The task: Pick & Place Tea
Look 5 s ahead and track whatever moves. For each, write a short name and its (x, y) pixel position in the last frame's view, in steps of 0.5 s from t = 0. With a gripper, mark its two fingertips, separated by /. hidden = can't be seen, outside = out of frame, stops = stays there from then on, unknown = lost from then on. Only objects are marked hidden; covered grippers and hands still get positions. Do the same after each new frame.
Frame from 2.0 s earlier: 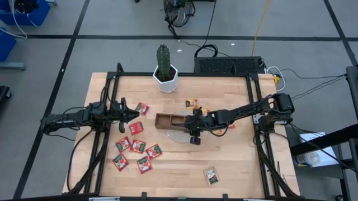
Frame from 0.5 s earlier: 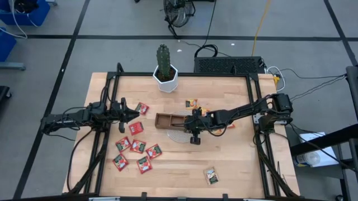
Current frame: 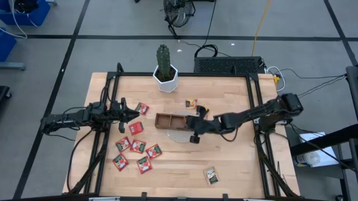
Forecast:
beige tea packet: hidden (194, 120) (189, 126) (189, 122) (189, 121) (188, 121) (188, 122) (187, 122) (187, 121) hidden hidden
robot's right gripper: (185, 122)/(185, 122) (199, 118)/(199, 118) (188, 122)/(188, 122) (189, 118)/(189, 118) (189, 120)/(189, 120) (191, 118)/(192, 117) (190, 118)/(193, 114) (183, 123)/(184, 120) (186, 126)/(186, 126) (185, 125)/(185, 125) (190, 123)/(190, 123)

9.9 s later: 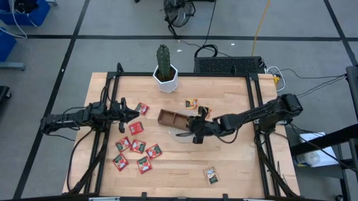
robot's right gripper: (189, 122)/(189, 120) (191, 119)/(193, 112) (191, 121)/(192, 118) (194, 120)/(194, 120) (197, 121)/(197, 121) (194, 121)/(194, 121) (194, 121)/(196, 117) (189, 130)/(189, 129) (192, 127)/(192, 127) (194, 124)/(194, 124) (194, 124)/(194, 124)

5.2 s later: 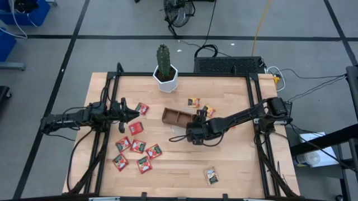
beige tea packet: (211, 176) (211, 176) (211, 176) (211, 176) (211, 174) (203, 166) (195, 158) (192, 156) (192, 157) hidden hidden
robot's right gripper: (193, 123)/(193, 123) (193, 140)/(193, 140) (186, 169)/(184, 158) (208, 184)/(209, 177) (218, 183)/(218, 180) (210, 179)/(210, 179) (194, 162)/(194, 162) (187, 148)/(187, 148) (192, 147)/(192, 147) (194, 156)/(194, 156) (182, 162)/(182, 154)

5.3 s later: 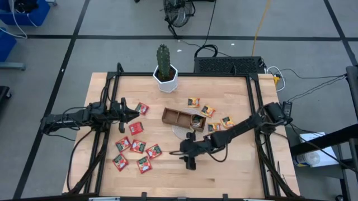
beige tea packet: hidden hidden hidden hidden hidden hidden (199, 137) (198, 129) (197, 122) stops
robot's right gripper: (178, 159)/(179, 151) (181, 159)/(181, 155) (183, 161)/(183, 158) (191, 158)/(191, 149) (195, 159)/(195, 148) (199, 153)/(199, 146) (193, 146)/(194, 145) (195, 123)/(195, 123) (191, 121)/(191, 121) stops

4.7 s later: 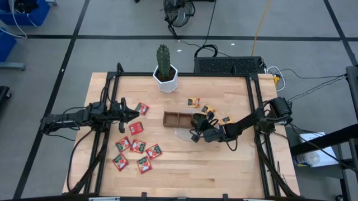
robot's right gripper: (190, 121)/(192, 119) (188, 121)/(190, 118) (190, 115)/(192, 111) (192, 121)/(192, 121) (195, 120)/(195, 120) (197, 122)/(197, 122) (191, 125)/(192, 119) (195, 119)/(196, 115) (197, 119)/(197, 119) (199, 123)/(199, 123) (200, 122)/(200, 121)

